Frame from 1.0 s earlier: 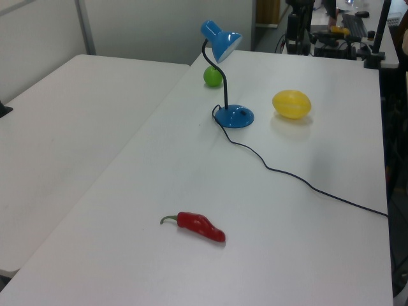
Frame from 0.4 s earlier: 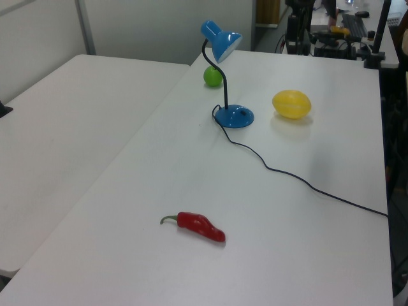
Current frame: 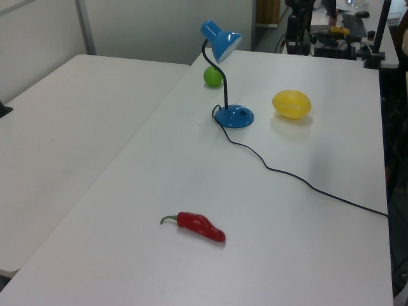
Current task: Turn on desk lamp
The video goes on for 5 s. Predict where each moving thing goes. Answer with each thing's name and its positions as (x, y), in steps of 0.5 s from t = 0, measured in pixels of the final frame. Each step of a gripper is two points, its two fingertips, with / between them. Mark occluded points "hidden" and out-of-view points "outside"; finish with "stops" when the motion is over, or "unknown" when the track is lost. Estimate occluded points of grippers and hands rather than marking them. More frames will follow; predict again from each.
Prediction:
gripper: (299, 40)/(292, 53) (298, 45)/(293, 54) (295, 52)/(295, 52) (293, 57)/(293, 58) (280, 70)/(280, 70) (272, 89)/(272, 89) (260, 101)/(260, 101) (248, 103)/(247, 103) (243, 105)/(243, 105) (242, 107)/(242, 107) (239, 110)/(239, 110)

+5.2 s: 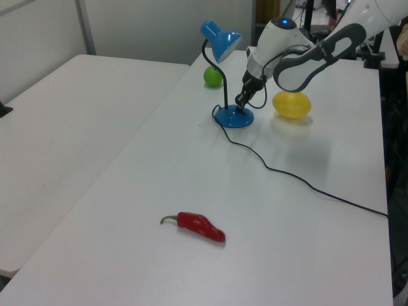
gripper: (239, 110)/(239, 110) (238, 108)/(238, 109) (241, 109)/(241, 109) (242, 109)/(241, 109) (242, 110)/(242, 110) (241, 110)/(241, 110) (243, 109)/(242, 109) (260, 105)/(260, 105) (274, 92)/(274, 92) (296, 61)/(295, 62) (306, 44)/(302, 53)

